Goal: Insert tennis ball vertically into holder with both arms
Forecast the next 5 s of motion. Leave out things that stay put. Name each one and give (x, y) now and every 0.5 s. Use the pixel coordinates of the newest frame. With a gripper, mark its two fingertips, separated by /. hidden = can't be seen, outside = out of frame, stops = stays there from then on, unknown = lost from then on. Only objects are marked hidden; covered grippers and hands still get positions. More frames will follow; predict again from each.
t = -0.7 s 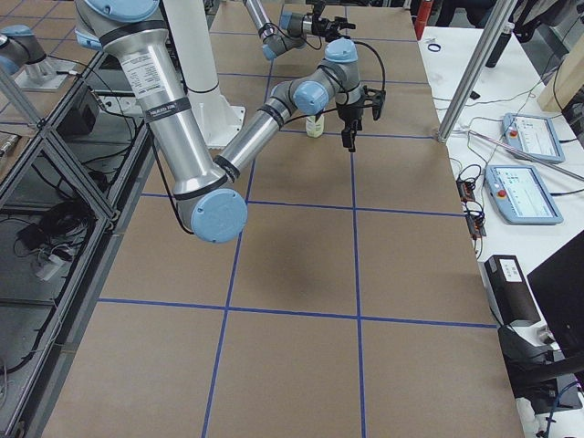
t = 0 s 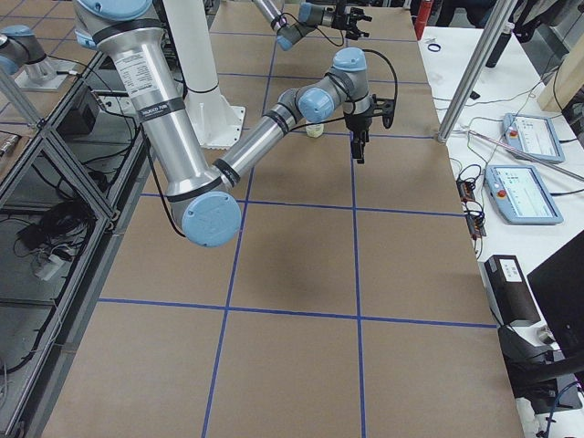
robot's left gripper: (372, 20)/(369, 35) (381, 15)/(377, 28) (371, 7)/(368, 18) outside/(355, 6) outside outside outside outside stops
robot's right gripper: (365, 143)/(361, 163) (367, 144)/(363, 163) (371, 152)/(369, 172) (373, 172)/(373, 194) (370, 204)/(372, 229) (354, 237)/(358, 266) (348, 245)/(352, 275) (344, 249)/(348, 280) (336, 247)/(339, 278) (333, 248)/(337, 279) (330, 254)/(332, 285)

